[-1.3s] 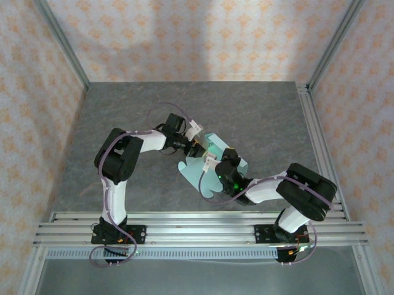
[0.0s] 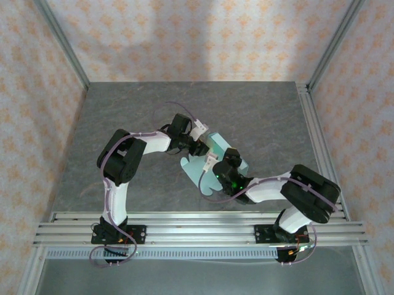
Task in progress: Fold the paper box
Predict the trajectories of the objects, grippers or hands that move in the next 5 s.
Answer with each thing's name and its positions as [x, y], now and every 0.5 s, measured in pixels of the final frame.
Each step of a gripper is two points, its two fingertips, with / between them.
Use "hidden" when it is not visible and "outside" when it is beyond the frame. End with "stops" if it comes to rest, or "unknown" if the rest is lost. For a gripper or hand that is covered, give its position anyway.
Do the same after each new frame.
robot's left gripper: [206, 146]/[210, 150] [206, 145]/[209, 149] [206, 144]/[210, 148] [206, 145]/[210, 149] [206, 144]/[210, 148] [206, 144]/[210, 148] [206, 144]/[210, 148] [206, 144]/[210, 149] [203, 145]/[208, 150] [198, 141]/[202, 146] [195, 141]/[200, 146]
robot's right gripper: [229, 153]/[231, 148] [227, 152]/[230, 147] [219, 140]/[228, 132] [229, 134]/[243, 129] [232, 146]/[241, 140] [233, 146]/[236, 143] [231, 142]/[232, 142] [231, 142]/[231, 142] [227, 142]/[227, 142] stops

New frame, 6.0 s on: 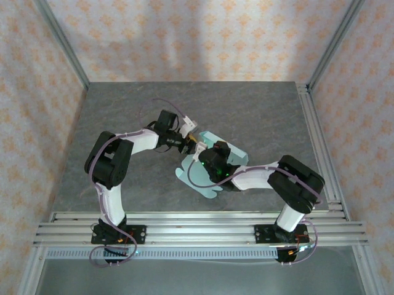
robot's left gripper: [198, 143]/[201, 148] [190, 145]/[195, 149] [191, 145]/[195, 150] [197, 145]/[199, 151] [196, 148]/[199, 154] [187, 136]/[194, 143] [196, 141]/[200, 146] [198, 141]/[201, 145] stops

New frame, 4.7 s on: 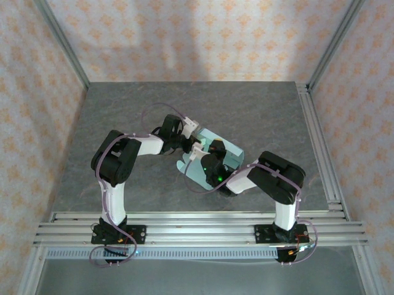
robot's right gripper: [218, 139]/[218, 139] [212, 143]/[220, 133] [209, 138]/[225, 129] [218, 125]/[231, 129] [209, 134]/[219, 138] [210, 137]/[219, 143] stops

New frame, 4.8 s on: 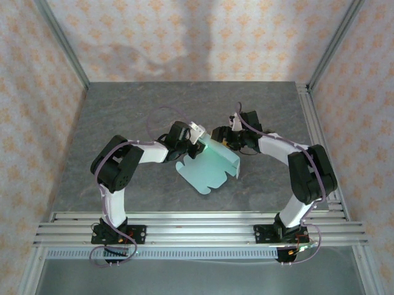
mint green paper box: [209, 162] [209, 162] [214, 160] [214, 156] [215, 152] [215, 147] [215, 122] [215, 114] [216, 116] [216, 119] [216, 120]
robot's left gripper: [204, 145]/[205, 146] [204, 146]/[205, 147] [209, 143]/[210, 143] [210, 136]/[211, 137] [210, 135]/[211, 135] [208, 131]/[209, 131] [202, 118]/[202, 117] [204, 113]/[205, 112] [204, 114]/[205, 114] [203, 117]/[204, 117] [203, 117]/[204, 117]
robot's right gripper: [211, 137]/[221, 142] [212, 137]/[221, 142] [219, 128]/[225, 133] [215, 133]/[217, 135] [214, 131]/[216, 132] [218, 126]/[225, 131] [247, 123]/[253, 130] [243, 121]/[245, 129] [232, 106]/[234, 113] [230, 110]/[232, 112] [230, 112]/[231, 114]

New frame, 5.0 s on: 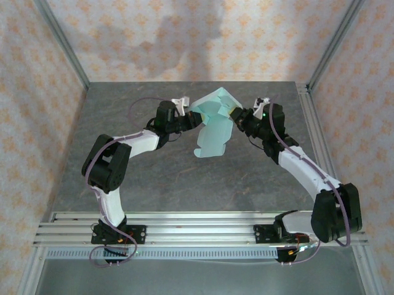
mint green paper box: [216, 120] [215, 121] [213, 121] [206, 115] [203, 117] stops
robot's left gripper: [203, 117]/[204, 117] [203, 118]/[203, 118] [203, 118]/[203, 118] [189, 110]/[190, 110] [180, 110]/[181, 110] [178, 111]/[179, 111] stops
robot's right gripper: [230, 112]/[231, 114] [229, 114]/[231, 116] [229, 113]/[231, 117] [238, 106]/[244, 112] [212, 86]/[223, 89] [203, 92]/[212, 93] [202, 92]/[209, 93] [202, 93]/[208, 94] [206, 93]/[206, 93] [205, 93]/[206, 94] [202, 95]/[213, 97]

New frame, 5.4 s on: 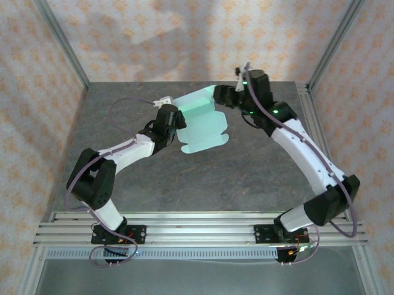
robot's left gripper: [178, 114]/[179, 114] [186, 114]/[187, 114] stops
robot's right gripper: [217, 91]/[232, 92] [232, 90]/[241, 91] [223, 100]/[227, 99] [214, 109]/[218, 107] [218, 108]/[224, 104] [223, 106]/[232, 98] [211, 113]/[217, 107] [211, 105]/[216, 100] [211, 108]/[220, 99] [220, 113]/[228, 101] [213, 112]/[218, 103]

